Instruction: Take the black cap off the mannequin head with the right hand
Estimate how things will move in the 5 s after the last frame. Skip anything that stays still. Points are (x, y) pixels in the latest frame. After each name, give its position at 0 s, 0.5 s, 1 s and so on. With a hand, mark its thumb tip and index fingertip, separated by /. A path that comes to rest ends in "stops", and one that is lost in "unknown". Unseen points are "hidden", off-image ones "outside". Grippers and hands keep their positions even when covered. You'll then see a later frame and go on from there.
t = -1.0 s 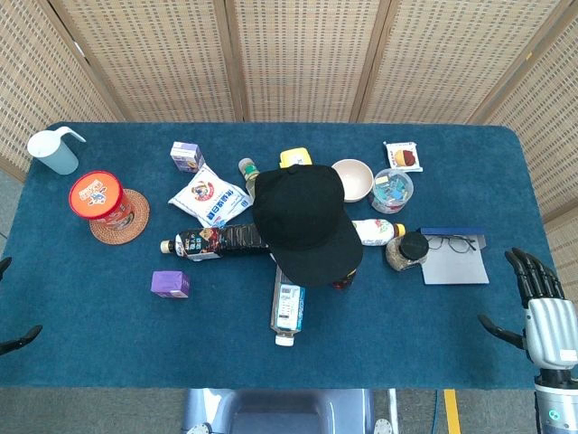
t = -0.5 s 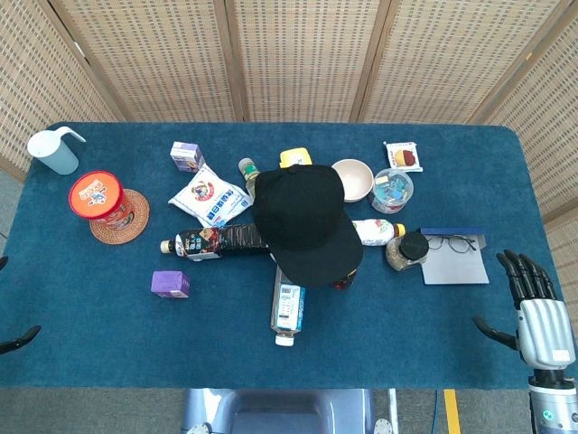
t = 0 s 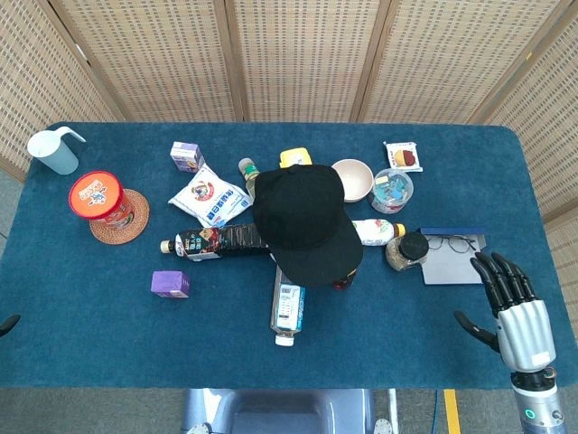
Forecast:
black cap: (305, 223) (305, 223) (305, 223) (305, 223) (305, 223) (306, 224) (306, 218) (307, 197) (315, 172) (343, 146) (388, 128)
left robot hand: (20, 316)/(0, 253) (22, 313)/(0, 251) (21, 312)/(0, 250) (17, 310)/(0, 250) (9, 309)/(0, 250) (3, 308)/(0, 250) (2, 309)/(0, 251) (2, 310)/(0, 252) (1, 311)/(0, 252) outside outside
right robot hand: (455, 312)/(471, 259) (409, 296)/(404, 246) (379, 293)/(367, 256) (350, 288)/(332, 259) (334, 280)/(315, 260) (329, 276)/(317, 269) (326, 269)/(315, 261) (329, 242)/(319, 232) (340, 208)/(329, 192) (367, 160)/(360, 137) (407, 133)/(402, 109)

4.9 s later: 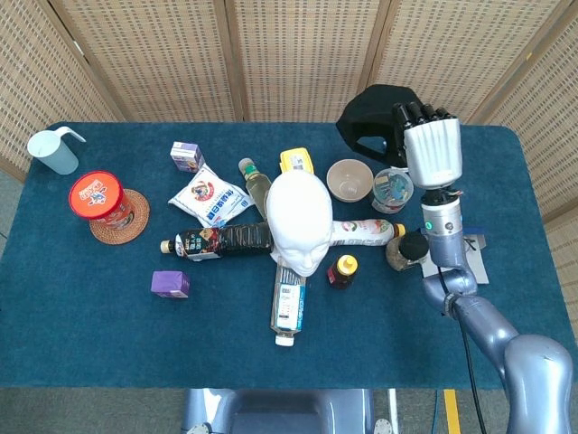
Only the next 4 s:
black cap: (380, 125) (420, 142) (439, 164) (439, 192) (435, 207) (433, 219) stops
left robot hand: outside (6, 311)/(0, 251) (8, 312)/(0, 252) (7, 312)/(0, 252) (7, 315)/(0, 254) (4, 317)/(0, 256) (6, 320)/(0, 258) (17, 331)/(0, 266) (31, 334)/(0, 266)
right robot hand: (401, 129)/(396, 106) (431, 145)/(426, 123) (449, 165)/(445, 143) (456, 195)/(452, 176) (443, 231)/(433, 216) (434, 272)/(415, 242) (440, 292)/(420, 250) (457, 305)/(453, 250) (471, 318)/(477, 253)

